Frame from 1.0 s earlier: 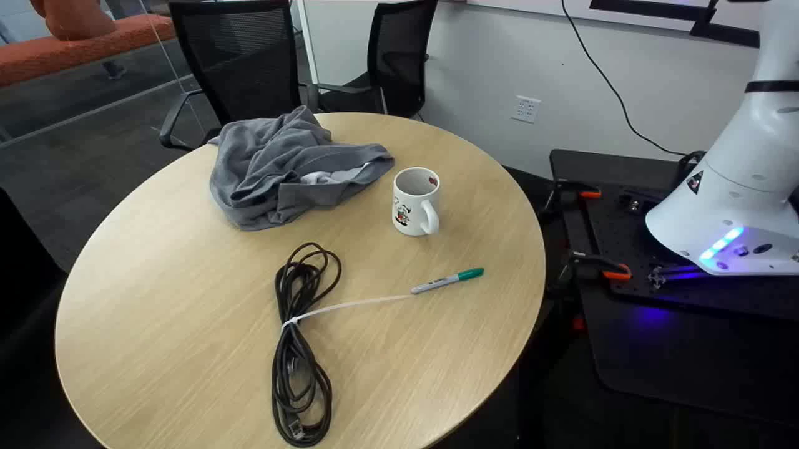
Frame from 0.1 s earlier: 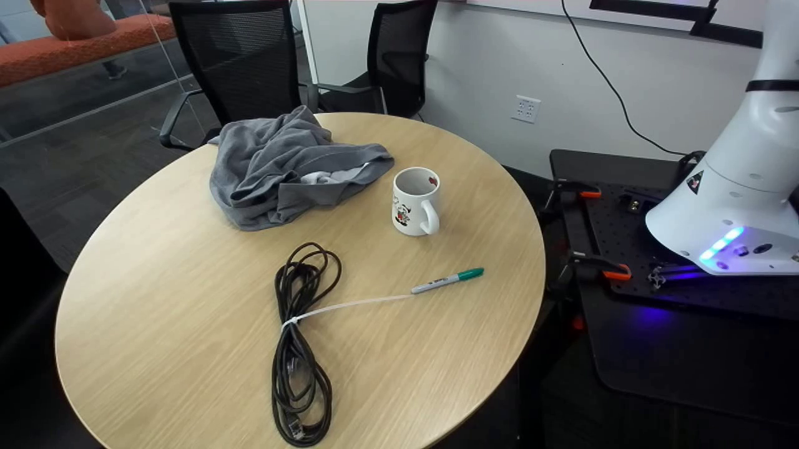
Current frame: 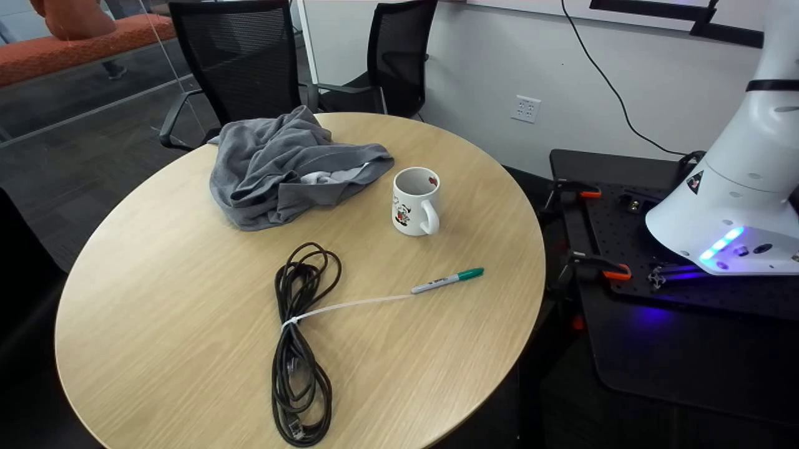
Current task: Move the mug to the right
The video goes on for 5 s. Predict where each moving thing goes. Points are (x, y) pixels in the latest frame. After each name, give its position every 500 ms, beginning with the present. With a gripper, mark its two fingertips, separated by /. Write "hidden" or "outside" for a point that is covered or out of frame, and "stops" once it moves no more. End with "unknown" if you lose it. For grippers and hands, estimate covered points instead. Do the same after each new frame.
gripper: outside outside/(529, 6) (499, 35)/(468, 49) (476, 78)/(447, 95) (478, 108)/(450, 127) (480, 124)/(453, 143) (477, 129)/(450, 148) (460, 142)/(434, 163) (453, 153)/(428, 175) (451, 162)/(429, 185) (444, 177)/(430, 193)

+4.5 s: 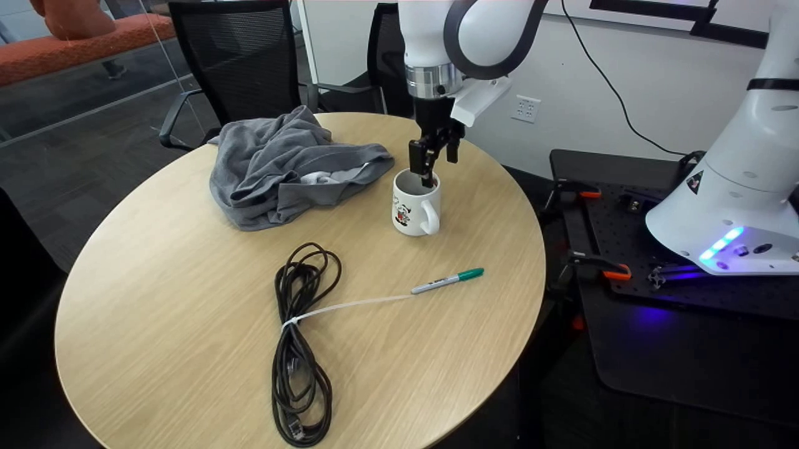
white mug with cartoon print: (417, 202) (418, 203) (419, 204) (422, 194) (427, 178) (432, 161) (430, 158) stops
gripper: (451, 162)/(429, 184) (445, 176)/(430, 193) (433, 185)/(431, 188) (431, 180)/(429, 182) (439, 162)/(437, 164) (449, 146)/(446, 148) (447, 138)/(445, 139) (444, 137)/(441, 138) (444, 140)/(441, 142) (443, 134)/(431, 141) (444, 120)/(424, 131)

